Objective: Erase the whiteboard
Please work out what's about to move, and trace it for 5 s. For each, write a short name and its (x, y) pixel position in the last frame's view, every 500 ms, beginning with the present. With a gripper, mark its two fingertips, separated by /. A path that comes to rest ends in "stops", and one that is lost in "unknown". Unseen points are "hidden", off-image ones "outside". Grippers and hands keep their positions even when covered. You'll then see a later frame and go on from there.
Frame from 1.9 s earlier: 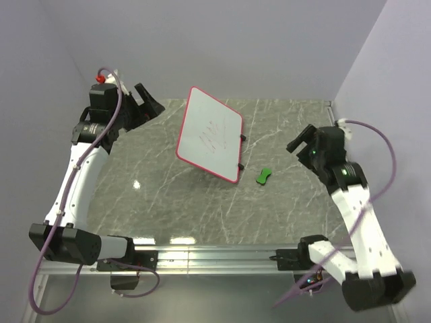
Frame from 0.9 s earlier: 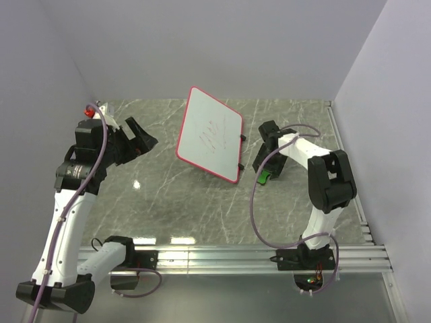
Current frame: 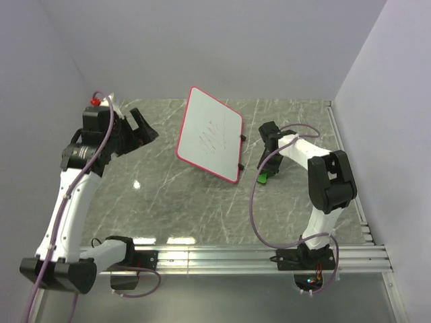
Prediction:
green and black eraser: (263, 175) (253, 136) (249, 139) (214, 130) (204, 131) (209, 142) (214, 141) (217, 128) (223, 136) (224, 148) (219, 143)
robot's left gripper: (135, 144)/(157, 133) (158, 121)/(175, 112) (188, 117)/(196, 113) (199, 115)/(200, 115) (199, 115)/(200, 115) (199, 115)/(200, 114) (200, 114)/(201, 114) (200, 114)/(201, 114) (202, 115)/(202, 114) stops
robot's right gripper: (263, 173)/(268, 175) (252, 131)/(257, 134) (247, 136)/(252, 138) (212, 127)/(216, 129) (202, 129)/(205, 132) (211, 148)/(215, 150) (210, 141)/(214, 143) (215, 119)/(219, 122) (218, 123)/(222, 126) (222, 155)/(226, 157) (215, 139)/(219, 141)

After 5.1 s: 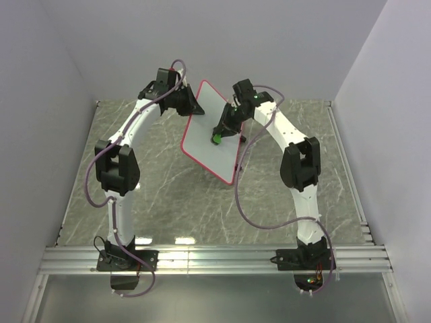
red-framed whiteboard: (213, 133) (215, 133) (215, 133) (215, 134) (216, 134) (216, 135) (216, 134) (217, 135) (218, 137) (223, 142) (224, 146)
green and black eraser: (216, 137) (223, 119) (230, 148) (233, 126) (233, 114) (231, 125) (224, 128) (224, 138) (234, 159) (255, 164) (276, 164)
robot's left gripper: (204, 114)/(204, 113) (205, 114)/(206, 113) (207, 113)/(207, 113) (206, 115)/(207, 115) (208, 116)/(208, 116) (209, 116)/(210, 116) (210, 116)/(210, 115) (210, 115)/(210, 115) (210, 116)/(210, 116) (219, 121)/(219, 121) (211, 127)/(217, 125)
robot's right gripper: (214, 134)/(218, 137) (221, 117)/(224, 121) (228, 147)/(231, 150) (230, 122)/(234, 125) (229, 110)/(232, 114) (228, 124)/(230, 127) (224, 129)/(227, 133) (213, 122)/(216, 125) (227, 158)/(230, 160) (268, 157)/(278, 162) (277, 175)/(297, 183)

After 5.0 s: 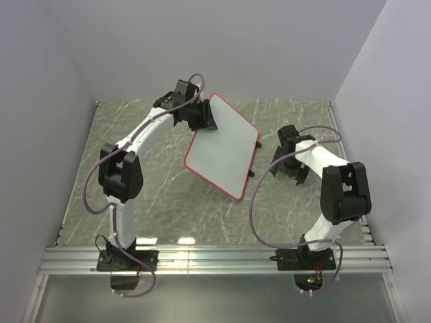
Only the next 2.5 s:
robot's left gripper: (209, 129)/(217, 127) (194, 129)/(215, 125) (148, 131)/(172, 124) (131, 155)/(156, 147) (121, 161)/(146, 152) (122, 149)/(148, 141)
robot's right gripper: (277, 175)/(297, 183) (276, 146)/(297, 157) (266, 138)/(284, 149) (266, 154)/(282, 163) (271, 162)/(286, 173) (273, 155)/(289, 167)

